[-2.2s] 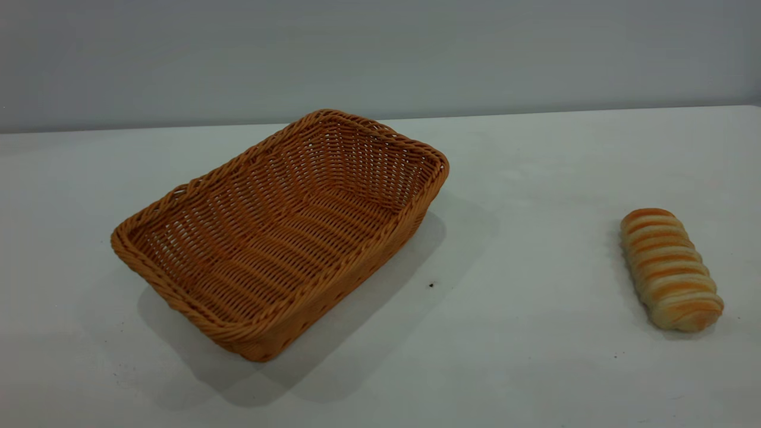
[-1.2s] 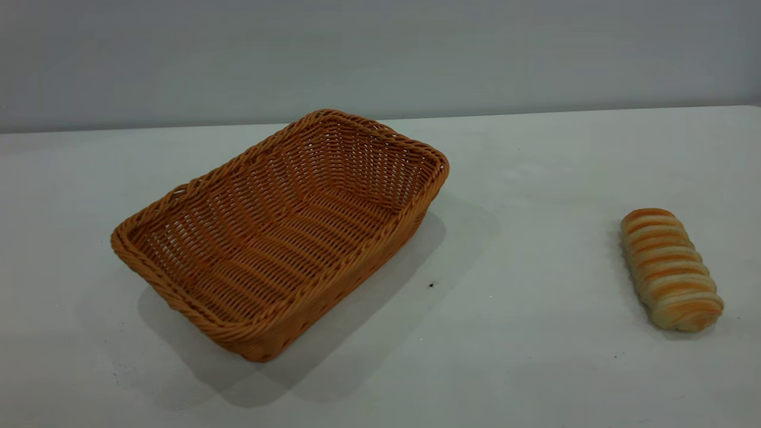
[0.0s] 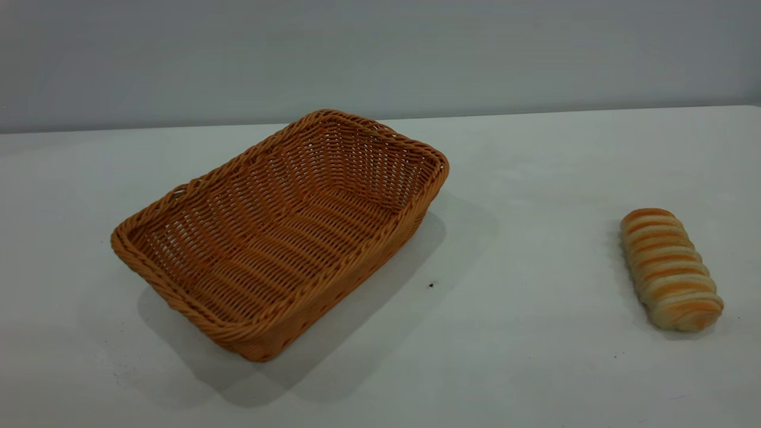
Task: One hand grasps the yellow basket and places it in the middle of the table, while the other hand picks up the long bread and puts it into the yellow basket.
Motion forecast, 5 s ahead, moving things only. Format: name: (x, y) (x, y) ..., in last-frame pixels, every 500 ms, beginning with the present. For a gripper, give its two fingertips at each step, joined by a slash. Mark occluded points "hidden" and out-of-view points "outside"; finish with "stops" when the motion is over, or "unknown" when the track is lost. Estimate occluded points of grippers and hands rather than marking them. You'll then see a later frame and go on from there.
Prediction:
woven wicker basket: (282, 235) (282, 235) (282, 235) (282, 235) (282, 235) (282, 235) (282, 235) (308, 240) (352, 249) (395, 257) (387, 265)
robot's left gripper: outside outside outside outside/(73, 237) (75, 263)/(143, 229) (114, 277)/(176, 246) (135, 296)/(194, 266) (172, 279)/(185, 272) (205, 255)/(216, 249) (234, 249)/(244, 244) (219, 256)/(230, 252)

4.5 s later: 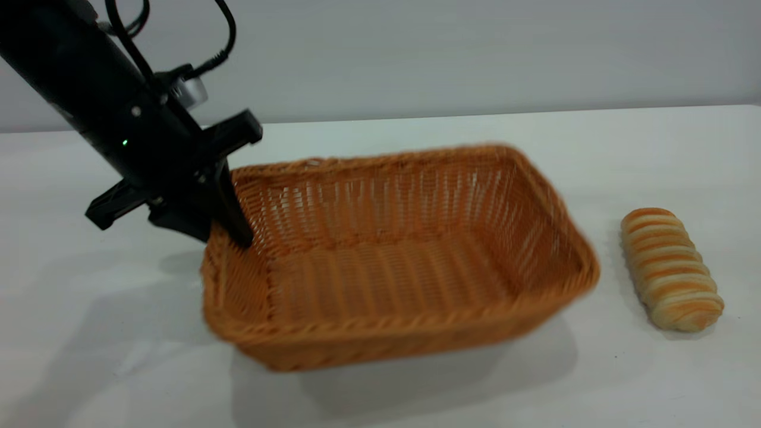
woven wicker basket: (395, 257) (388, 265) (381, 272) (374, 280) stops
long striped bread: (671, 270) (671, 270) (671, 270) (671, 270) (671, 270) (671, 270) (671, 270) (673, 271) (674, 271) (683, 249) (691, 228)
robot's left gripper: (236, 247)/(246, 241) (219, 256)/(230, 253) (201, 252)/(246, 238) (151, 177)/(203, 174) (84, 46)/(142, 51) outside outside outside stops
robot's right gripper: outside outside outside outside (732, 162)/outside (669, 210)/(732, 199) (650, 258)/(705, 247) (642, 252)/(694, 242) (635, 266)/(684, 255) (652, 275)/(683, 267) (679, 270)/(684, 268)

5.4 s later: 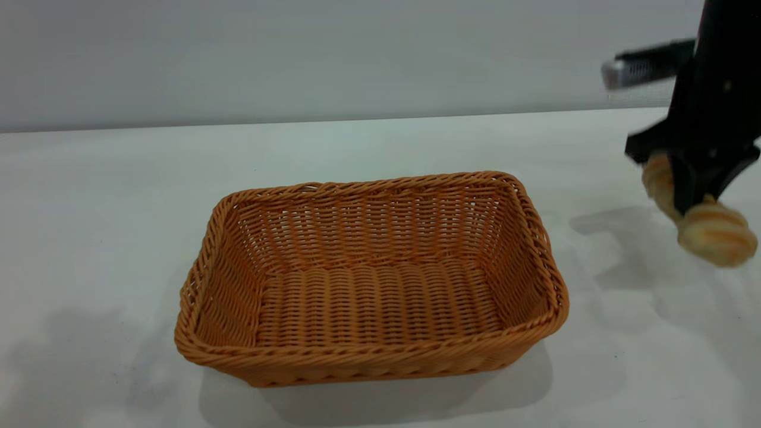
long striped bread: (698, 210) (596, 188) (471, 210) (419, 257) (420, 290) stops
robot's right gripper: (691, 206)/(696, 204) (586, 166)/(591, 164) (434, 199)/(439, 196) (408, 247)/(424, 233) (396, 251)/(427, 227) (441, 109)/(471, 88) outside outside outside outside outside

